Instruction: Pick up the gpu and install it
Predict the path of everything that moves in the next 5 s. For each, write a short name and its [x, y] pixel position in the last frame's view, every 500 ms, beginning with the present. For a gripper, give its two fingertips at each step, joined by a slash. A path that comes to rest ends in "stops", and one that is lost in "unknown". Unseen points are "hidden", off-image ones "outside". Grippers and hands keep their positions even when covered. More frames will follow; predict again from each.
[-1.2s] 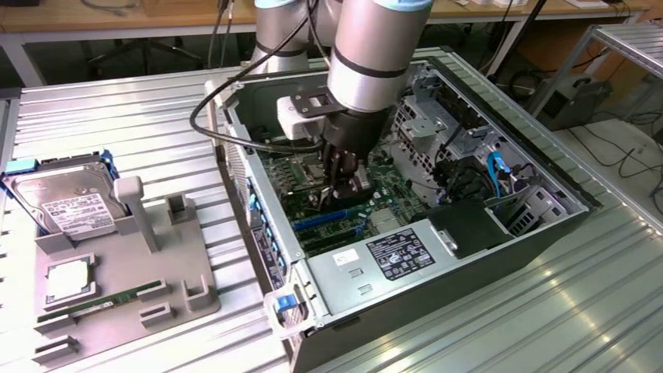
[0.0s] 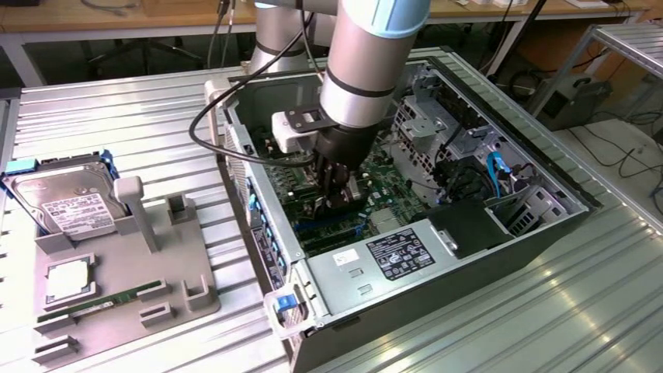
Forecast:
gripper: [371, 199]/[374, 207] [371, 199]/[374, 207] [371, 199]/[374, 207] [369, 195]/[376, 211] [372, 185]/[379, 200] [371, 181]/[377, 194] [372, 187]/[372, 187] [371, 190]/[371, 190] stops

